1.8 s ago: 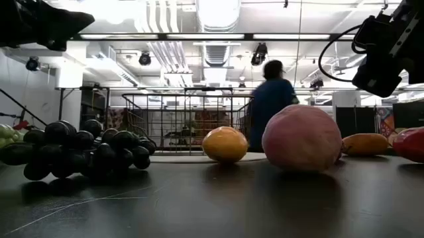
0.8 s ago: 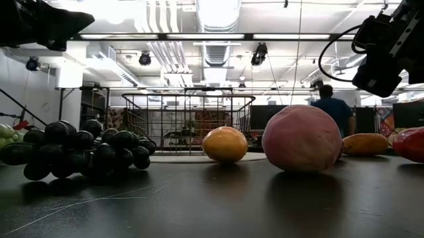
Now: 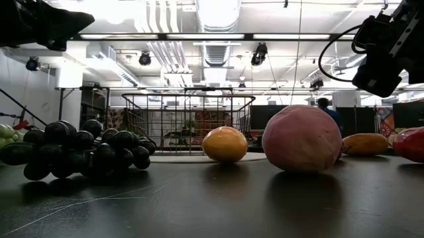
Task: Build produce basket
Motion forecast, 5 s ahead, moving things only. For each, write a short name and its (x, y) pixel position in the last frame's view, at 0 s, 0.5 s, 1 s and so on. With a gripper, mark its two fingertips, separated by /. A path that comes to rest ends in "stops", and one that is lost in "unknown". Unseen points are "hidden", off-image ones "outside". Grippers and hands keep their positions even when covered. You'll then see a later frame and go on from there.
left gripper: (95, 19)/(93, 17) (95, 19)/(93, 17) (95, 19)/(93, 17) (93, 9)/(90, 7) (91, 0)/(87, 0) outside outside outside outside outside outside
right gripper: (354, 81)/(368, 74) (354, 81)/(368, 74) (354, 81)/(368, 74) (348, 58)/(364, 46) (338, 41)/(360, 22) (325, 67)/(351, 33) (323, 101)/(338, 65) (304, 82)/(318, 52) (297, 74)/(306, 51) (300, 79)/(304, 65) (302, 92)/(297, 81)

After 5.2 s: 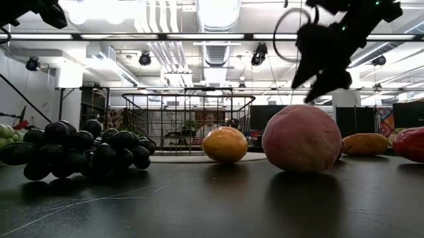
red grape bunch: (319, 145) (319, 145) (319, 145) (319, 145) (299, 126) (264, 70) (232, 52) (213, 105) (206, 126) (200, 138) (198, 140)
right gripper: (304, 102)/(292, 89) (331, 129)/(330, 128) (331, 135)/(333, 137) (327, 134)/(329, 135) (300, 83)/(302, 84) outside outside (207, 68)/(209, 69) (212, 82)/(214, 84) (210, 74)/(217, 91) (220, 54)/(225, 65)

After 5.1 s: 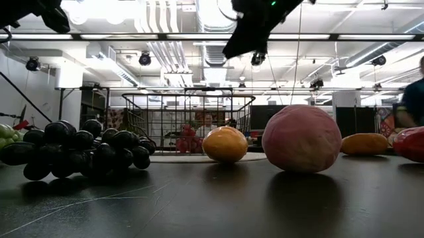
corn in green husk: hidden hidden hidden hidden hidden hidden hidden hidden (76, 126) (95, 98) (140, 52)
left gripper: outside (106, 24)/(103, 20) outside outside outside outside (82, 133)/(87, 129) (80, 133)/(85, 129) (77, 132)/(83, 128) (96, 101)/(101, 95) (141, 56)/(142, 50)
right gripper: (223, 52)/(227, 59) (235, 33)/(237, 38) (237, 33)/(239, 38) (239, 34)/(241, 38) (241, 34)/(243, 39) (242, 33)/(242, 40) (243, 33)/(242, 41) (244, 34)/(242, 43) stops

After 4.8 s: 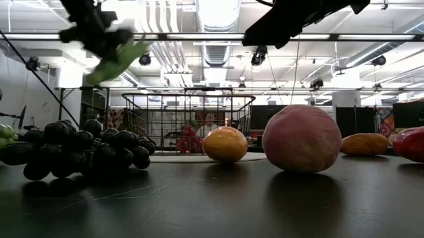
corn in green husk: (118, 61) (174, 39) (184, 40) (192, 36) (190, 36) (189, 40) (190, 52) (176, 81) (167, 102) (164, 109) (155, 111)
left gripper: (119, 64)/(123, 56) (175, 43)/(170, 40) (184, 46)/(180, 43) (190, 42)/(186, 40) (191, 38)/(186, 36) (185, 38)/(181, 39) (172, 45)/(167, 52) (153, 26)/(150, 37) (142, 12)/(140, 26) stops
right gripper: (244, 35)/(242, 44) (244, 36)/(243, 46) (234, 36)/(234, 46) (216, 22)/(221, 34) (197, 9)/(207, 24) (185, 10)/(197, 23) (185, 33)/(193, 36) (171, 65)/(176, 64) (161, 86)/(166, 84) (156, 89)/(168, 89) (158, 53)/(170, 60)

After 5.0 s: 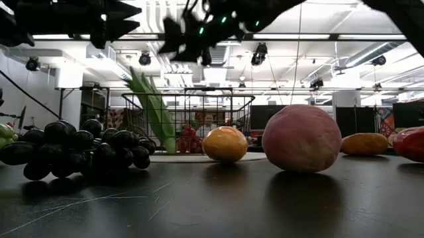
left gripper: (142, 10)/(140, 24) (148, 2)/(157, 11) (170, 0)/(180, 3) (174, 0)/(183, 4) (174, 0)/(182, 5) (175, 0)/(182, 5) (176, 0)/(182, 6) (181, 0)/(182, 11) (184, 0)/(182, 15) (182, 0)/(182, 11) (183, 0)/(184, 12)
right gripper: (158, 53)/(170, 60) (151, 9)/(164, 10) (165, 0)/(177, 0) (171, 0)/(181, 1) (182, 0)/(190, 3) (196, 0)/(200, 6) (210, 0)/(211, 9) (208, 0)/(208, 7) (204, 0)/(204, 5) (202, 0)/(202, 12) (199, 0)/(199, 13)

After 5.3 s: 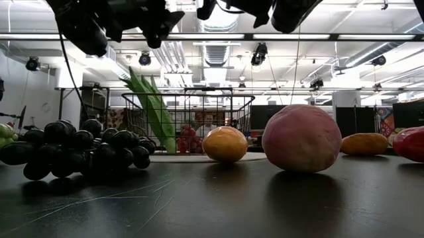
pink peach: (302, 139) (302, 139) (302, 139) (302, 139) (302, 139) (302, 139) (302, 139) (298, 139) (282, 102) (250, 0) hidden
left gripper: (184, 0)/(185, 13) (183, 0)/(185, 0) (183, 5)/(183, 15) (190, 8)/(189, 33) (193, 0)/(195, 22) (194, 0)/(196, 10) (190, 0)/(192, 7) (188, 0)/(190, 13) (190, 0)/(193, 10) outside outside
right gripper: (198, 0)/(198, 13) outside (288, 40)/(293, 43) (297, 41)/(303, 45) (294, 27)/(301, 34) (301, 20)/(322, 48) (289, 108)/(331, 109) (289, 126)/(315, 136) (278, 89)/(297, 99) (248, 0)/(264, 0) outside

